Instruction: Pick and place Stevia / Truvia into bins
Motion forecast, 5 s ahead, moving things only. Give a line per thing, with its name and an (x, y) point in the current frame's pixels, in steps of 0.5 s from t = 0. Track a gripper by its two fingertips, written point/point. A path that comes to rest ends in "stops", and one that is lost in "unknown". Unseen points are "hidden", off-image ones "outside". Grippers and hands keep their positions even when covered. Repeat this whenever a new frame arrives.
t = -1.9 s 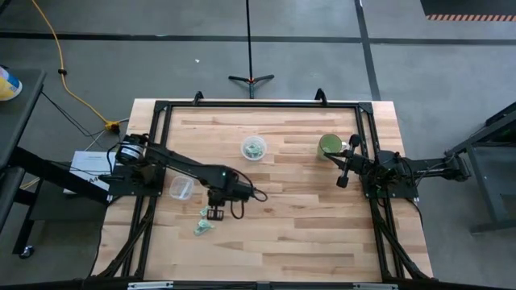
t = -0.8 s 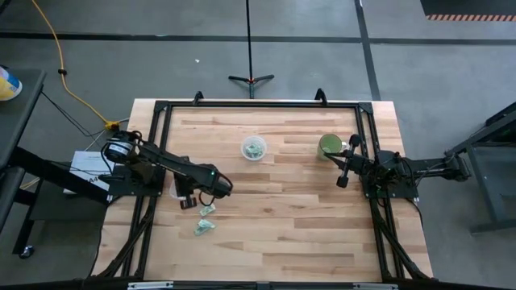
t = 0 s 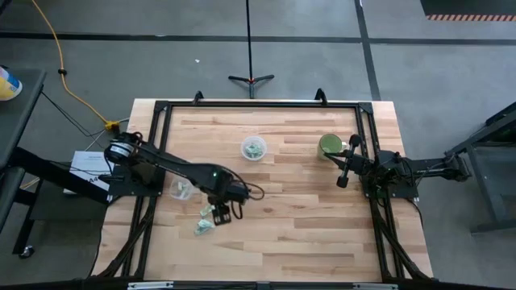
robot's left gripper: (219, 200)/(222, 212) (204, 203)/(206, 214) (202, 205)/(203, 213) (206, 195)/(206, 197) (185, 185)/(185, 186) (179, 185)/(179, 187) (192, 180)/(195, 193) (221, 211)/(221, 225) (209, 218)/(210, 230) stops

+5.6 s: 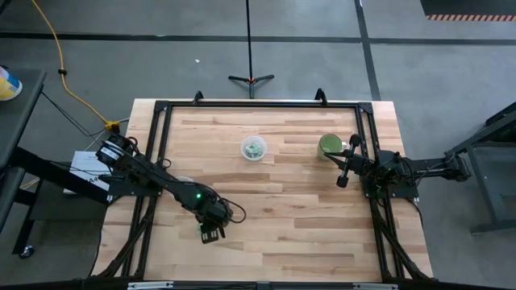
robot's left gripper: (212, 222)/(213, 229) (213, 223)/(214, 229) (212, 223)/(213, 228) (208, 219)/(208, 220) (187, 200)/(187, 200) (186, 194)/(186, 194) (177, 190)/(177, 191) (178, 182)/(179, 189) (212, 211)/(214, 219) (210, 223)/(212, 231) (199, 223)/(203, 230)

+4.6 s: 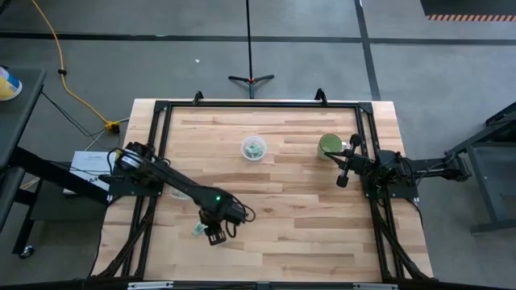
green sweetener packet: (199, 228) (198, 229) (197, 230) (196, 229) (191, 220) (186, 207) (182, 194) (180, 189) stops
robot's left gripper: (208, 225)/(210, 233) (199, 223)/(203, 230) (195, 224)/(199, 231) (197, 229)/(197, 229) (191, 218)/(191, 218) (193, 195)/(193, 195) (181, 184)/(181, 184) (186, 167)/(187, 176) (230, 160)/(231, 167) (204, 159)/(204, 161) (199, 166)/(199, 169)
robot's right gripper: (324, 153)/(324, 153) (325, 153)/(325, 153) (325, 153)/(325, 152) (325, 153)/(325, 152) (325, 153)/(325, 152) (325, 153)/(325, 153) (325, 153)/(325, 153) (325, 153)/(325, 153) (325, 153)/(325, 153) (324, 153)/(324, 153) (322, 168)/(322, 168)

